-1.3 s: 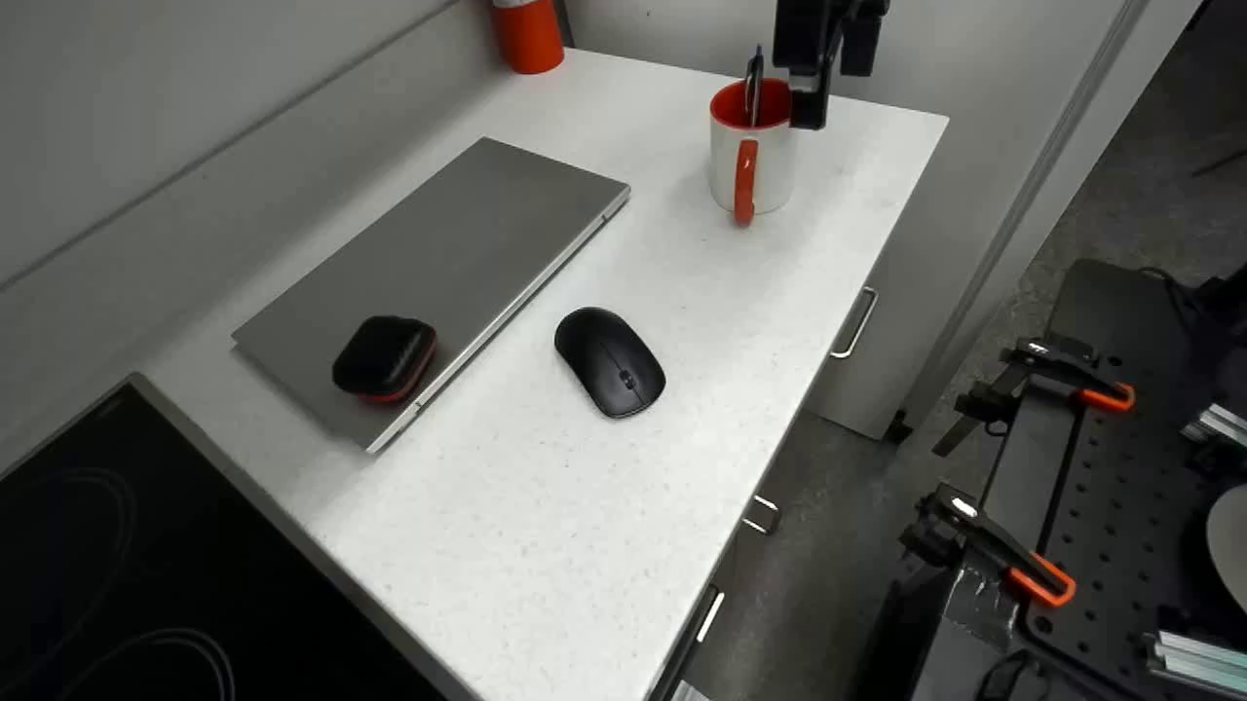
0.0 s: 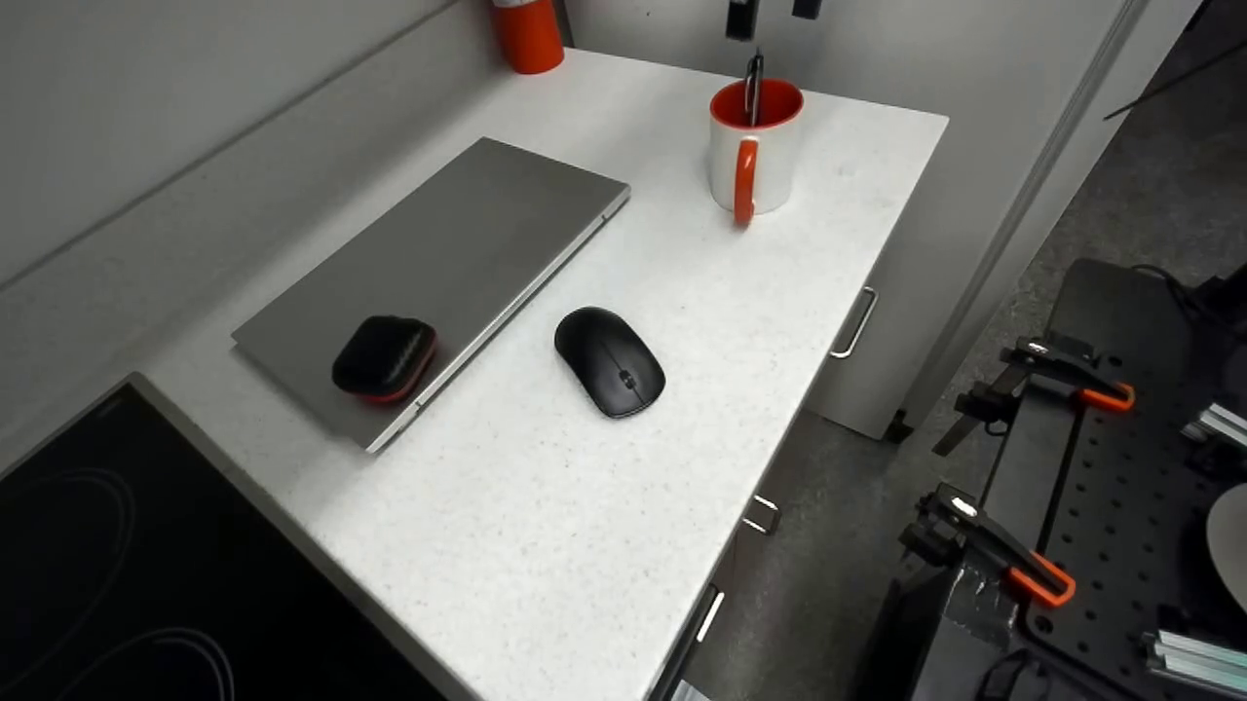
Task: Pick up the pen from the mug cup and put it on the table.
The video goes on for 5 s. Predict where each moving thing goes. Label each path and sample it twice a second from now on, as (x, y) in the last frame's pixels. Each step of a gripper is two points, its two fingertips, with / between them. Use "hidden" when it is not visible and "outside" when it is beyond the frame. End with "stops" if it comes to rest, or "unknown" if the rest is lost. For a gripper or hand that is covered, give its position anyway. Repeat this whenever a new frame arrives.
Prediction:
black pen: (752, 119) (752, 119) (752, 119) (752, 119) (752, 119) (758, 119) (752, 55) (734, 42) (696, 197) (718, 248) (724, 247)
black robot gripper: (738, 37)/(805, 16) (737, 46)/(804, 28) (735, 55)/(803, 41) (727, 58)/(785, 50) (744, 66)/(762, 64) (746, 63)/(758, 62) outside outside (664, 128)/(678, 123) (661, 209)/(673, 203) (638, 207)/(671, 186)

